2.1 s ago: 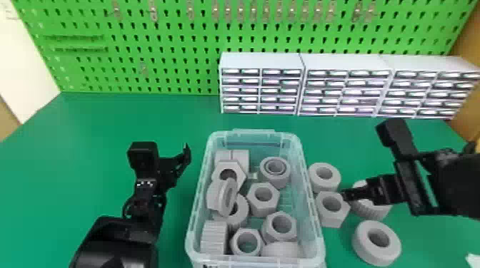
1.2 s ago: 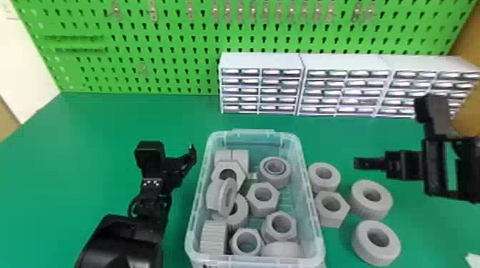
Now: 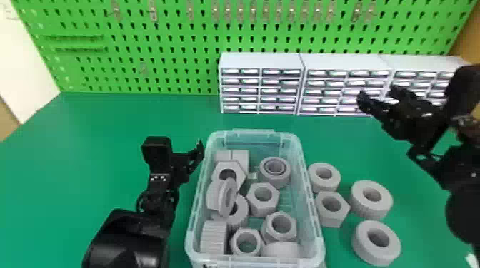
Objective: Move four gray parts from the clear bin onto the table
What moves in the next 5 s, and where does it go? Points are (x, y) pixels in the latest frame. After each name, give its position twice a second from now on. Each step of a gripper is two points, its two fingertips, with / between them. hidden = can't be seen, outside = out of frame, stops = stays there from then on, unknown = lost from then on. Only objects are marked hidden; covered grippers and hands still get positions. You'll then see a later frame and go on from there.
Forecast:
robot's left gripper: (165, 140)/(201, 141) (166, 126)/(203, 127) (164, 119)/(202, 120) (165, 118)/(203, 118) (162, 117)/(200, 118) (162, 119)/(199, 119) (160, 118)/(198, 118) (159, 119)/(197, 119) (158, 119)/(196, 119) (156, 119)/(194, 119) (154, 119)/(192, 119)
robot's right gripper: (362, 90)/(391, 86) (354, 113)/(384, 108) (372, 131)/(402, 130) (389, 130)/(421, 132) (395, 127)/(426, 129) (396, 125)/(429, 126) (394, 126)/(426, 128) stops

